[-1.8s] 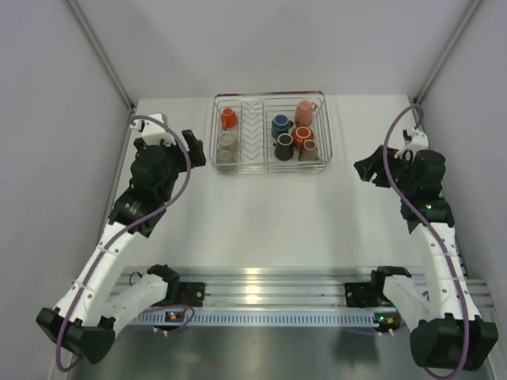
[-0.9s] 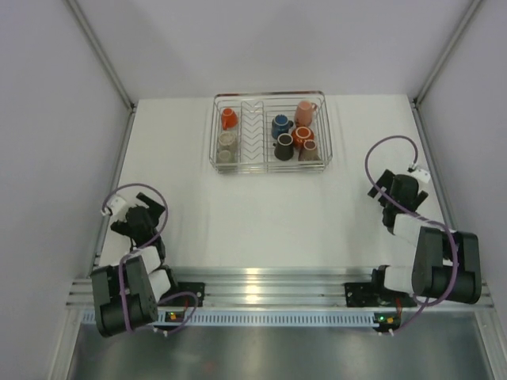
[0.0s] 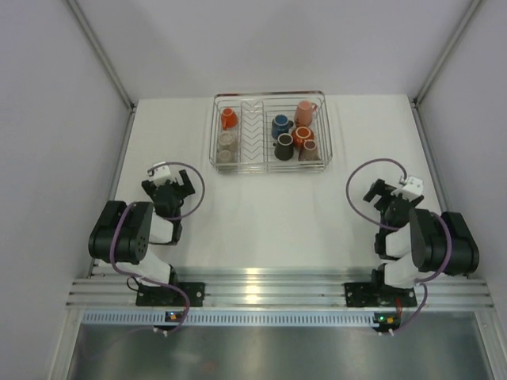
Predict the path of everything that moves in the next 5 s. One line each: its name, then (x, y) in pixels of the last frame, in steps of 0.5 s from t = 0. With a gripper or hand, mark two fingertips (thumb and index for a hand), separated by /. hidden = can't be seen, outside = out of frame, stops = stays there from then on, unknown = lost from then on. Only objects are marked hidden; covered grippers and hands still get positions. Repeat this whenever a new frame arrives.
robot's right gripper: (374, 183)/(400, 193) (360, 165)/(388, 168) stops

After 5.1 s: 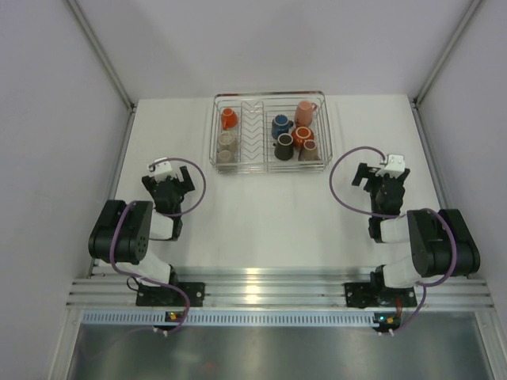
wire dish rack: (270, 132) (270, 132) (270, 132) (270, 132) (270, 132) (270, 132) (270, 133) (269, 136) (268, 139) (267, 144) (260, 149)
small orange cup: (229, 118) (229, 118) (229, 118) (229, 118) (229, 118) (229, 118) (229, 118) (232, 118) (235, 117) (241, 117) (251, 116)
speckled beige cup: (227, 142) (227, 142) (227, 142) (227, 142) (227, 142) (227, 142) (227, 142) (227, 141) (227, 141) (228, 138) (230, 132)
grey-green cup: (225, 159) (225, 159) (225, 159) (225, 159) (225, 159) (225, 159) (225, 159) (222, 158) (220, 157) (216, 152) (210, 142)
blue mug: (281, 126) (281, 126) (281, 126) (281, 126) (281, 126) (281, 126) (281, 126) (282, 131) (282, 135) (282, 143) (272, 154)
black mug: (284, 146) (284, 146) (284, 146) (284, 146) (284, 146) (284, 146) (283, 147) (281, 152) (279, 156) (273, 163) (254, 170)
pink mug: (304, 112) (304, 112) (304, 112) (304, 112) (304, 112) (304, 112) (305, 113) (307, 120) (310, 126) (312, 139) (301, 161)
large red-orange mug: (303, 137) (303, 137) (303, 137) (303, 137) (303, 137) (303, 137) (303, 138) (302, 144) (301, 150) (296, 160) (276, 175)
brown striped mug: (309, 151) (309, 151) (309, 151) (309, 151) (309, 151) (309, 151) (309, 152) (305, 158) (302, 164) (292, 176) (261, 189)
hand on the right: outside outside outside outside outside outside outside outside outside (278, 187)/(282, 181) (250, 196)/(254, 189)

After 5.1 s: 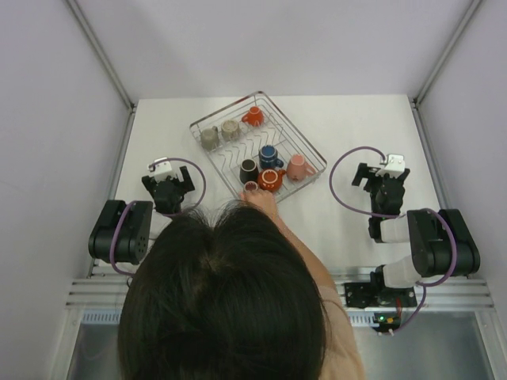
wire dish rack: (257, 150) (258, 153) (258, 165) (269, 195) (284, 244) (293, 287) (299, 300) stops
small orange cup: (253, 116) (255, 119) (265, 130) (281, 155) (306, 199) (312, 234) (314, 244) stops
speckled beige cup: (231, 130) (232, 131) (239, 139) (254, 162) (276, 201) (281, 237) (283, 247) stops
grey-green cup: (209, 139) (210, 139) (215, 143) (229, 163) (250, 200) (253, 236) (255, 248) stops
blue mug: (269, 158) (269, 161) (267, 176) (275, 207) (292, 257) (301, 300) (307, 313) (309, 316) (317, 315) (364, 332) hidden
black mug: (249, 172) (248, 174) (243, 186) (249, 213) (263, 260) (270, 305) (276, 319) (278, 322) (271, 320) (240, 315) hidden
pink mug: (298, 167) (297, 171) (293, 193) (299, 230) (315, 288) (326, 336) (334, 349) (337, 353) (341, 356) (351, 373) hidden
large red-orange mug: (270, 180) (269, 183) (262, 199) (266, 231) (278, 282) (287, 330) (293, 344) (296, 348) stops
brown striped mug: (252, 192) (253, 192) hidden (242, 239) (249, 289) (258, 338) (263, 353) (265, 357) hidden (248, 357) hidden
hand on the left: outside outside outside outside outside outside outside (294, 339)/(284, 307) (276, 330)/(274, 308) (226, 323)/(221, 306) outside
hand on the right: (242, 198)/(246, 192) (270, 202)/(281, 189) (266, 221)/(273, 212) (256, 255)/(273, 247) (260, 311)/(280, 306) (271, 368)/(291, 361) (294, 363)/(308, 349) (310, 336)/(324, 308) (313, 327)/(324, 305) (383, 346)/(375, 348) outside

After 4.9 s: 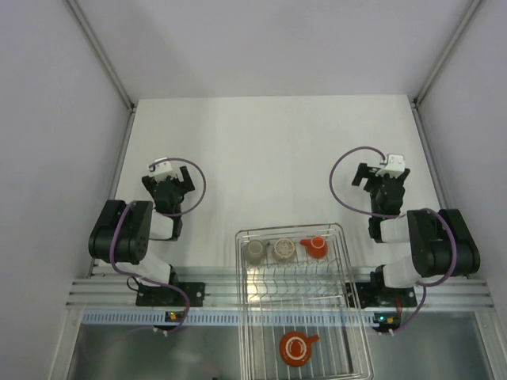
large red-orange mug: (296, 348) (296, 348) (296, 348) (296, 348) (296, 348) (296, 348) (296, 348) (296, 348) (295, 344) (288, 341) hidden
hand on the left: outside outside outside outside outside outside outside outside outside (293, 337)/(278, 325) (291, 325)/(282, 307)

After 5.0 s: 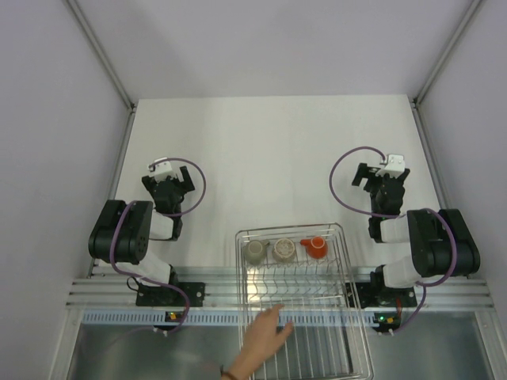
wire dish rack: (301, 303) (301, 303) (301, 303) (301, 303) (301, 303) (301, 303) (302, 302) (301, 298) (293, 274) (288, 250) (287, 225)
small orange cup: (315, 247) (315, 247) (315, 247) (315, 247) (315, 247) (305, 247) (234, 274) (160, 371) (153, 371) (148, 372) hidden
grey-green cup: (255, 252) (255, 252) (240, 277) hidden hidden (207, 344) (207, 344) (207, 344) (207, 344) (207, 344) hidden
hand on the left: (291, 324)/(282, 305) (268, 252)/(261, 234) (236, 274)/(228, 272) (294, 251)/(301, 241) (229, 317)/(217, 290) (313, 251)/(300, 236) (223, 275)/(221, 275) (151, 366)/(152, 361) outside outside outside
hand on the right: outside outside outside outside outside outside outside (326, 374)/(320, 361) (286, 350)/(281, 340) (259, 323)/(256, 317) (261, 293)/(261, 287)

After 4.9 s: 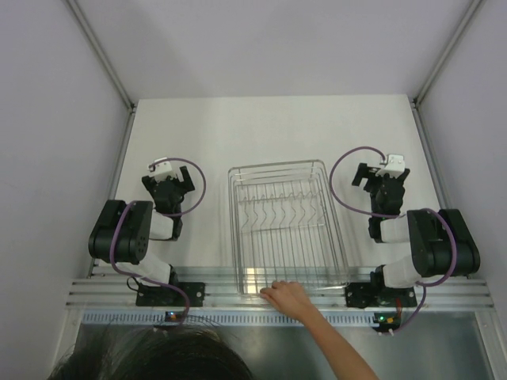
wire dish rack: (287, 227) (289, 210) (301, 186) (302, 169) (294, 167) (287, 167) (285, 167) stops
hand on the right: (261, 295)/(261, 290) (259, 270)/(261, 264) (277, 245)/(279, 236) (278, 224)/(282, 216) (263, 219)/(269, 213) (254, 219)/(262, 214) outside outside outside outside outside

